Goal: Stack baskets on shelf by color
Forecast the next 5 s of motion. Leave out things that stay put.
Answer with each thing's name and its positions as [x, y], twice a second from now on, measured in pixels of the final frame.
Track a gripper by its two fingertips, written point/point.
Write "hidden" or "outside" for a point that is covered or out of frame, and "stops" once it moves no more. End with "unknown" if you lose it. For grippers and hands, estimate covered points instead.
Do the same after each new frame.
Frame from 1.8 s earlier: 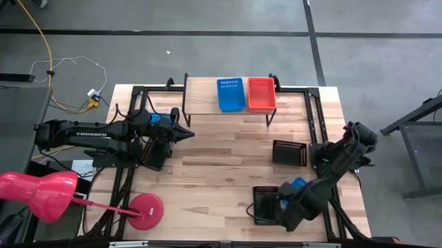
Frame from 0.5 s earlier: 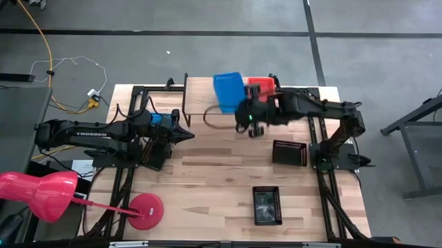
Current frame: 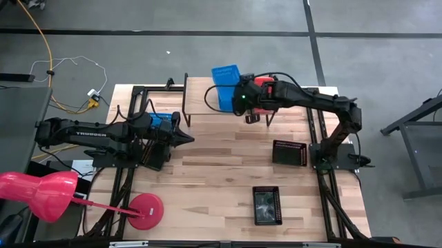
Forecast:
blue plastic basket: [227, 85] [229, 87] [227, 91] [229, 92] [229, 92] [230, 92] [231, 92] stops
robot's left gripper: [194, 140]/[194, 140] [194, 143]/[194, 143] [195, 142]/[195, 142] [195, 142]/[195, 142] [195, 142]/[195, 142] [195, 142]/[195, 142] [194, 142]/[194, 142] [195, 141]/[195, 141] [201, 122]/[201, 122] [217, 99]/[217, 99] [221, 92]/[221, 92]
robot's right gripper: [239, 97]/[239, 97] [239, 100]/[239, 100] [238, 103]/[238, 102] [239, 105]/[239, 102] [240, 104]/[240, 96] [218, 88]/[218, 88] [215, 87]/[215, 87] [218, 91]/[218, 91] [232, 114]/[232, 114] [239, 127]/[239, 127] [240, 126]/[240, 126]

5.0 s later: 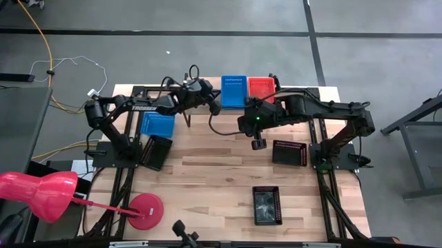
blue plastic basket: [158, 125] [158, 125] [158, 125] [158, 125] [158, 125] [157, 126] [157, 124] [158, 120] [165, 104] [174, 87] [193, 81]
robot's left gripper: [221, 92]/[221, 92] [209, 91]/[209, 91] [194, 130]/[194, 130] [179, 135]/[180, 138] [171, 124]/[177, 129] [171, 126]/[177, 129] [171, 128]/[176, 131] [173, 130]/[173, 130] [167, 118]/[167, 118] [176, 101]/[176, 101] [198, 109]/[198, 109]

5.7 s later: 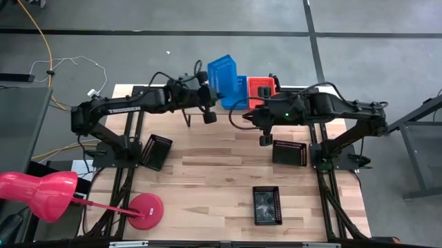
blue plastic basket: [223, 76] [225, 79] [228, 83] [230, 87] [231, 92] stops
robot's left gripper: [225, 96]/[225, 96] [231, 100]/[231, 100] [229, 102]/[229, 102] [228, 103]/[229, 103] [228, 98]/[228, 104] [213, 96]/[214, 104] [203, 110]/[203, 118] [199, 114]/[199, 122] [200, 124]/[199, 132] stops
robot's right gripper: [243, 117]/[243, 117] [242, 116]/[242, 116] [242, 116]/[242, 116] [242, 116]/[242, 116] [242, 116]/[242, 116] [264, 74]/[264, 74] [270, 77]/[270, 77] [273, 139]/[273, 139] [276, 156]/[276, 156] [267, 155]/[275, 152] [268, 152]/[276, 150]

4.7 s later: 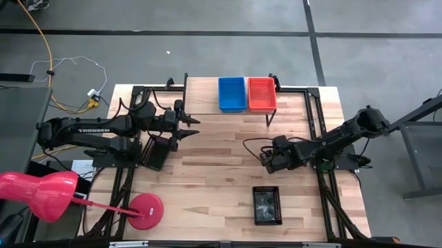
black plastic basket: [289, 153] [289, 153] [288, 148] [262, 159] [226, 157] [207, 130] [202, 107] [209, 92] [207, 95] stops
robot's left gripper: [200, 123]/[199, 131] [197, 115]/[198, 122] [191, 109]/[191, 115] [191, 109]/[191, 116] [190, 111]/[189, 118] [179, 99]/[181, 105] [179, 100]/[180, 106] stops
robot's right gripper: [267, 153]/[276, 151] [268, 151]/[275, 150] [271, 151]/[272, 150] [257, 163]/[257, 162] [228, 177]/[228, 177] [211, 146]/[211, 146] [203, 124]/[203, 124] [205, 109]/[205, 109] [204, 110]/[204, 109] [205, 110]/[207, 101] [238, 164]/[238, 156]

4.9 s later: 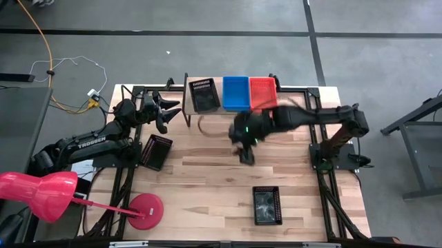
black plastic basket: [267, 205] [267, 205] [267, 205] [252, 204] [213, 141] [208, 112] [205, 96] [207, 99] stops
robot's left gripper: [180, 103]/[181, 108] [180, 103]/[181, 108] [180, 103]/[181, 108] [180, 103]/[181, 109] [181, 107]/[182, 113] [181, 107]/[182, 113] [182, 110]/[183, 116] stops
robot's right gripper: [231, 153]/[230, 144] [263, 195]/[265, 186] [266, 191]/[268, 183] [258, 188]/[258, 188] [218, 126]/[218, 126] [213, 82]/[213, 82] [209, 77]/[209, 77] [210, 82]/[210, 82] [210, 84]/[210, 80] [209, 88]/[209, 80] [225, 125]/[223, 118]

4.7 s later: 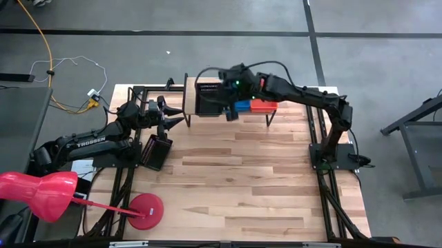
black plastic basket: [156, 152] [156, 152] [156, 152] [156, 152] [156, 152] [156, 152] [156, 152] [155, 152] [158, 152] [176, 138] [203, 113]
robot's left gripper: [184, 112]/[184, 118] [184, 113]/[184, 119] [184, 113]/[184, 119] [185, 117]/[185, 123] [178, 129]/[179, 135] [173, 130]/[173, 137] [167, 132]/[165, 139] [163, 138]/[161, 144] [164, 140]/[163, 141] [173, 127]/[173, 127] [197, 93]/[197, 93]
robot's right gripper: [211, 102]/[210, 94] [238, 142]/[235, 136] [253, 147]/[251, 140] [257, 139]/[257, 131] [257, 139]/[257, 131] [257, 142]/[257, 134] stops

